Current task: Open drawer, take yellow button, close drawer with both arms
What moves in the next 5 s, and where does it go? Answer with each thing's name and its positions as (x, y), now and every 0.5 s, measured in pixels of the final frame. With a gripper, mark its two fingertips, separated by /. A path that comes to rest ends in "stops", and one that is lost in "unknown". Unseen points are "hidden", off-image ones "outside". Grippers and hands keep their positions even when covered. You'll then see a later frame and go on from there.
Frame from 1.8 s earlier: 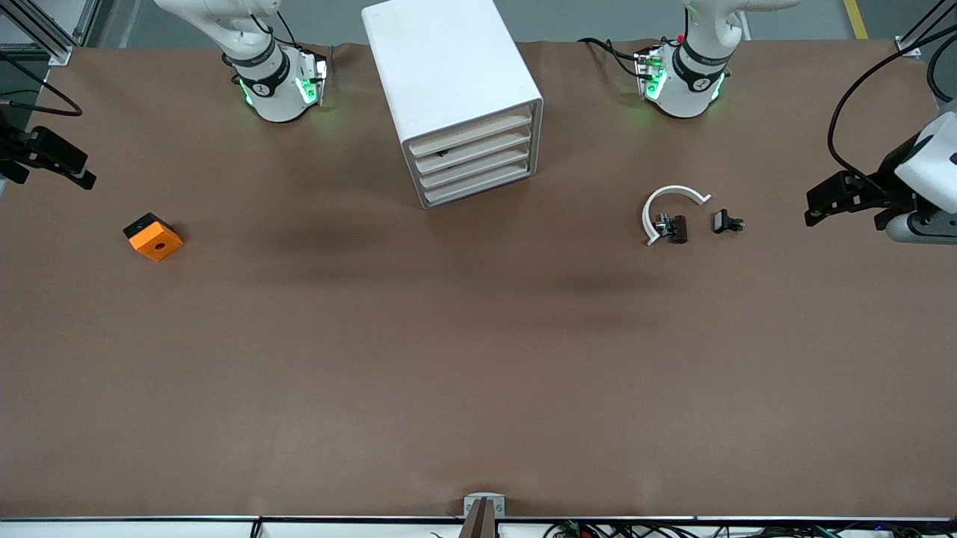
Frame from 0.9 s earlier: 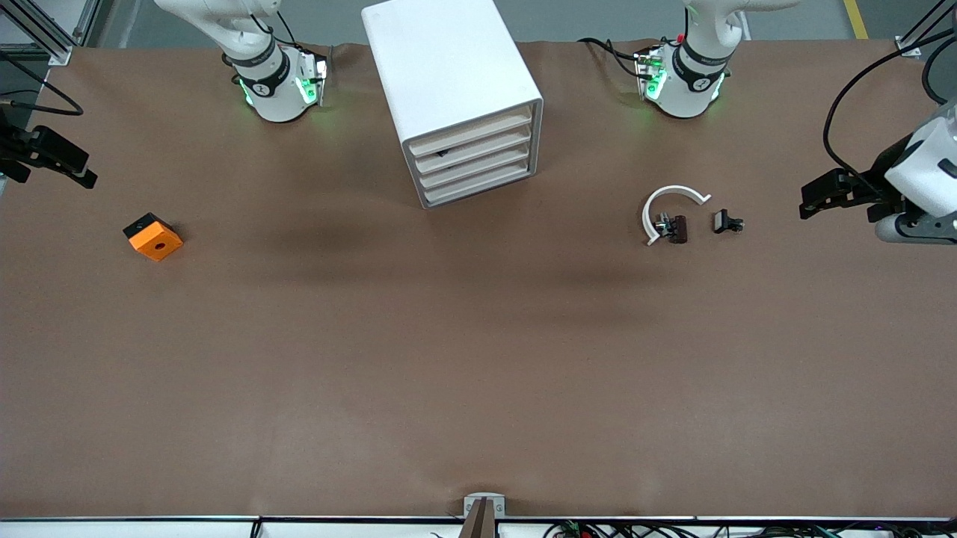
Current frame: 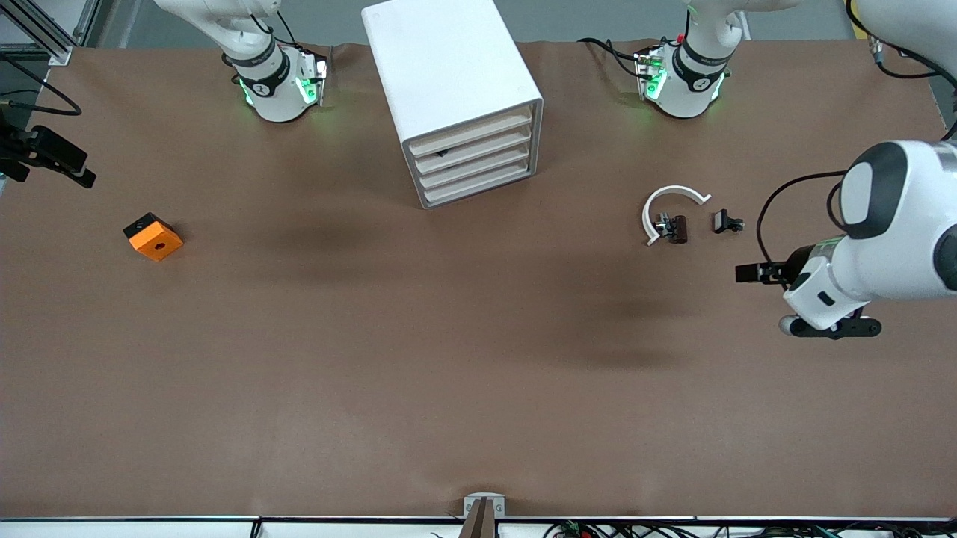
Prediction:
robot's left gripper: (739, 277)/(789, 276) (687, 283)/(731, 267) (622, 246)/(657, 215) (586, 233)/(604, 191) (551, 216)/(554, 179) (523, 189)/(525, 157) (512, 166)/(514, 145) (509, 150)/(510, 130) (505, 136)/(506, 121) (506, 128)/(506, 123) (510, 134)/(510, 129)
robot's right gripper: (29, 172)/(91, 178) (28, 172)/(91, 178) (29, 172)/(91, 178) (29, 172)/(92, 178) (29, 172)/(92, 178) (30, 172)/(92, 178) (30, 172)/(92, 178) (30, 172)/(92, 178) (30, 171)/(93, 177) (28, 172)/(91, 178) (63, 212)/(122, 217)

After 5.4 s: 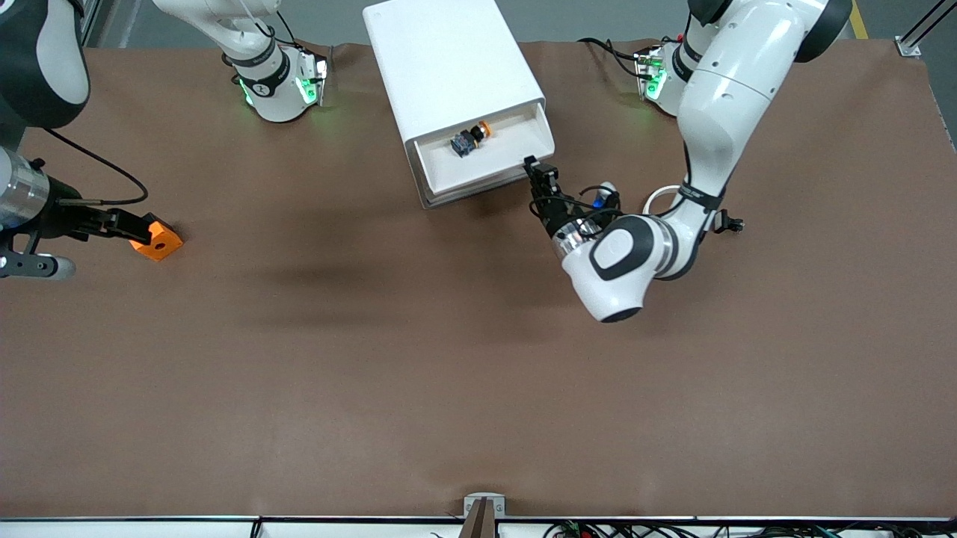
white drawer: (477, 134) (492, 163) (492, 167) stops
yellow button with black base: (470, 139) (488, 171) (486, 178) (482, 183) (481, 187) (482, 188) (484, 190) (392, 222) (291, 256) (218, 289) (203, 310)
robot's left gripper: (527, 163)/(527, 158) (547, 196)/(547, 191) (562, 209)/(562, 204) (568, 224)/(570, 197) (565, 239)/(578, 200) (558, 266)/(585, 230) (561, 295)/(597, 269) (551, 286)/(593, 265) (530, 284)/(573, 266) (519, 276)/(562, 260) (502, 266)/(545, 252)
robot's right gripper: (87, 231)/(145, 236) (201, 218)/(245, 240) (357, 172)/(392, 205) (443, 152)/(472, 187) (461, 176)/(488, 209) (460, 180)/(486, 212) (469, 193)/(480, 207) (416, 207)/(430, 222) (243, 251)/(265, 259) (210, 303)/(231, 307) (186, 324)/(205, 328)

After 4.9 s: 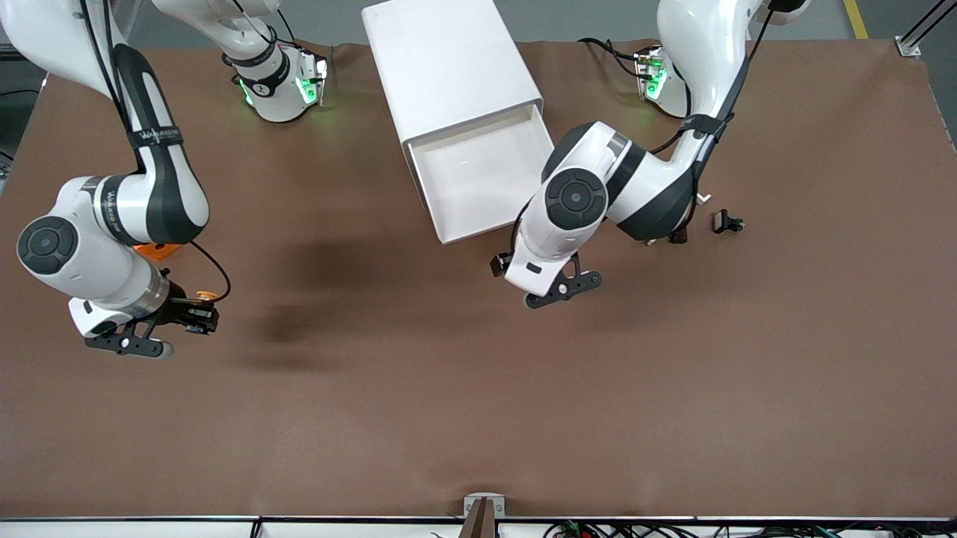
white drawer: (489, 172) (488, 171) (483, 159) (473, 134) (467, 115) (462, 103) stops
robot's left gripper: (506, 270)/(549, 255) (488, 248)/(529, 234) (470, 228)/(511, 214) (453, 206)/(492, 188) (439, 182)/(476, 162) (434, 173)/(470, 152) (431, 170)/(465, 147) (430, 172)/(464, 149) (465, 231)/(499, 204) (551, 256)/(592, 229) (655, 202)/(709, 188)
robot's right gripper: (190, 323)/(209, 326) (188, 318)/(205, 321) (187, 321)/(204, 324) (188, 322)/(205, 325) (179, 320)/(212, 325) (170, 323)/(209, 328) (124, 298)/(169, 304) (40, 250)/(98, 256) outside/(55, 235) outside/(63, 204) outside/(62, 178)

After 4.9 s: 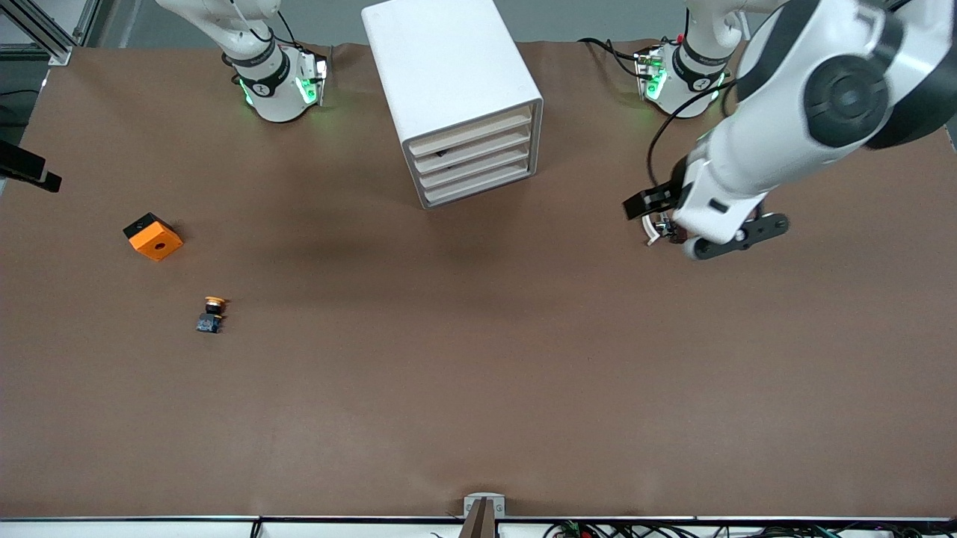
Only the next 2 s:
robot's left gripper: (630, 214)/(682, 197) (737, 166)/(794, 163) (778, 178)/(832, 179) (799, 191)/(858, 193) (805, 185)/(865, 187)
robot's right gripper: outside/(57, 180) (28, 172)/(91, 173) (20, 159)/(80, 163) stops

